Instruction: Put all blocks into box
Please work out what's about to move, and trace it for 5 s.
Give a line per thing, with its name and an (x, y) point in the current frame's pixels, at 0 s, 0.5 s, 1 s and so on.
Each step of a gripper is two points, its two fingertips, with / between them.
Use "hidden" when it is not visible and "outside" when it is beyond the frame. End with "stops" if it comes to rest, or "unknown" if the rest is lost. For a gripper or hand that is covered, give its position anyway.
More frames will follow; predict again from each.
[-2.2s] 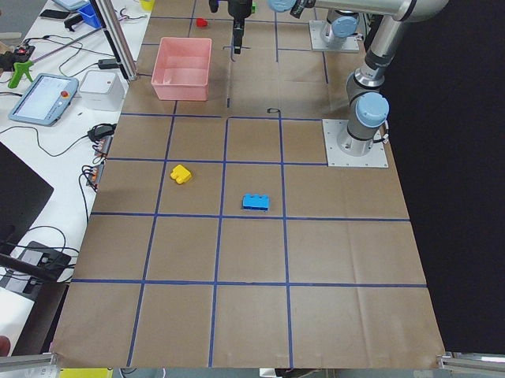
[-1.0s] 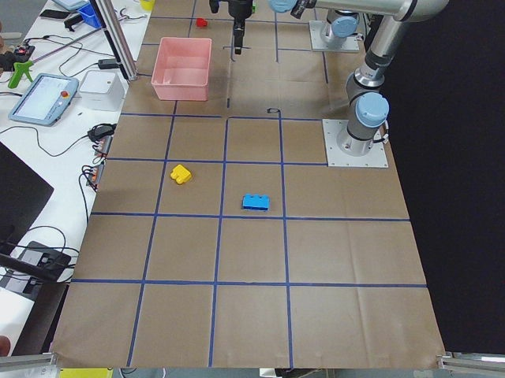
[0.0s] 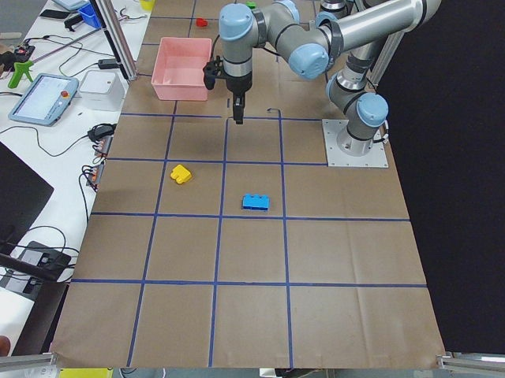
blue block: (256, 202) (256, 202) (256, 202) (256, 202) (256, 202) (256, 202) (256, 202) (256, 202) (256, 202) (246, 183) (237, 164)
robot's left gripper: (239, 121)/(241, 100) (247, 168)/(251, 145) (246, 196)/(251, 172) (247, 201)/(250, 179) (248, 204)/(250, 183) (247, 210)/(249, 189) (248, 211)/(250, 190) (249, 210)/(251, 192) (250, 208)/(251, 195) (248, 206)/(249, 192) (234, 181)/(237, 166)
robot's right gripper: outside outside (248, 1)/outside (250, 7)/outside (252, 8)/(253, 1) (254, 10)/(255, 3) (253, 7)/(254, 2) outside outside outside (197, 19)/(195, 17)

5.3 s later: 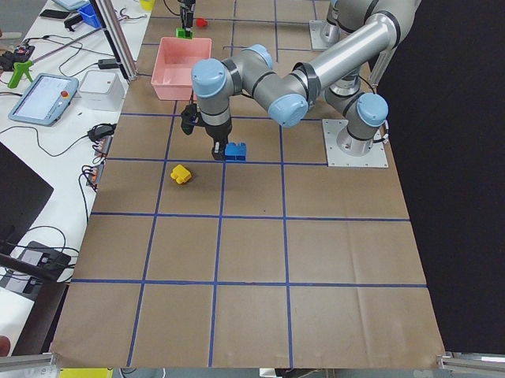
blue block: (231, 151) (214, 128) (197, 92) (187, 61) (191, 54) (188, 57) (187, 67) (189, 79) stops
green block: (184, 34) hidden hidden (185, 71) stops
robot's left gripper: (223, 160)/(226, 145) (198, 126)/(201, 113) (175, 91)/(178, 79) (185, 60)/(186, 50) (188, 55)/(188, 45) (181, 66)/(181, 56) (181, 72)/(182, 62) (176, 67)/(178, 52) (180, 50)/(182, 34) (183, 68)/(185, 51) (177, 107)/(182, 89)
robot's right gripper: (190, 38)/(187, 34) (190, 40)/(186, 35) (191, 24)/(188, 19) outside outside (209, 6)/outside (207, 20)/(209, 13) (204, 26)/(207, 19) (205, 28)/(208, 20) (207, 26)/(208, 22) (207, 11)/(208, 8)

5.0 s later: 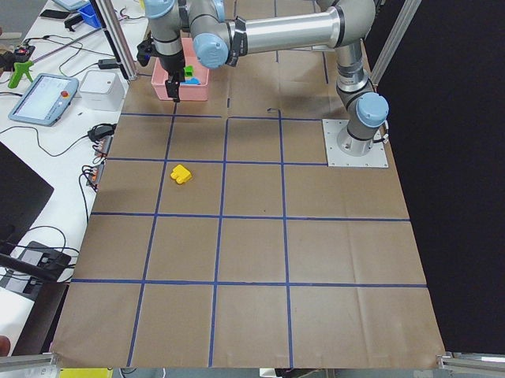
yellow block: (181, 174) (181, 174) (181, 174) (181, 174) (181, 174) (183, 173) (184, 172) (180, 172) (172, 140) (164, 108) (170, 74)
red block: hidden (200, 1) (201, 30) (202, 60) (203, 80) stops
robot's left gripper: (177, 107)/(182, 89) (169, 135)/(183, 117) (163, 146)/(182, 132) (162, 166)/(179, 152) (168, 179)/(184, 164) (178, 181)/(191, 166) (181, 179)/(191, 169) (173, 178)/(183, 168) (154, 159)/(165, 149) (154, 124)/(163, 113) (170, 77)/(173, 67)
robot's right gripper: (207, 11)/(208, 8) (203, 4)/(203, 1) (190, 29)/(191, 27) (187, 46)/(189, 43) (187, 41)/(189, 36) (198, 5)/(201, 1) outside outside outside outside outside

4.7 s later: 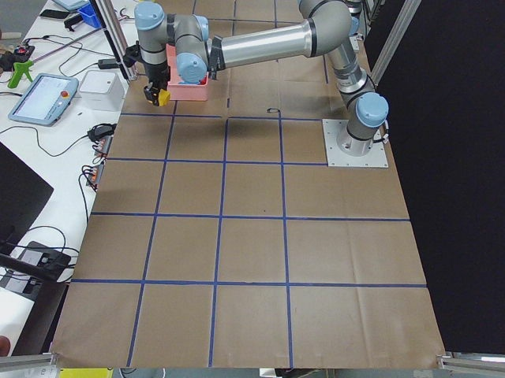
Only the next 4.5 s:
yellow block: (161, 97) (175, 63) (181, 60) (184, 72) (187, 80) hidden hidden hidden hidden hidden
robot's left gripper: (157, 107)/(165, 97) (177, 65)/(179, 54) (184, 68)/(184, 57) (185, 77)/(185, 67) (183, 69)/(184, 54) (200, 62)/(202, 46) (223, 65)/(225, 49) (230, 60)/(232, 43) (230, 60)/(233, 44) (229, 64)/(231, 48)

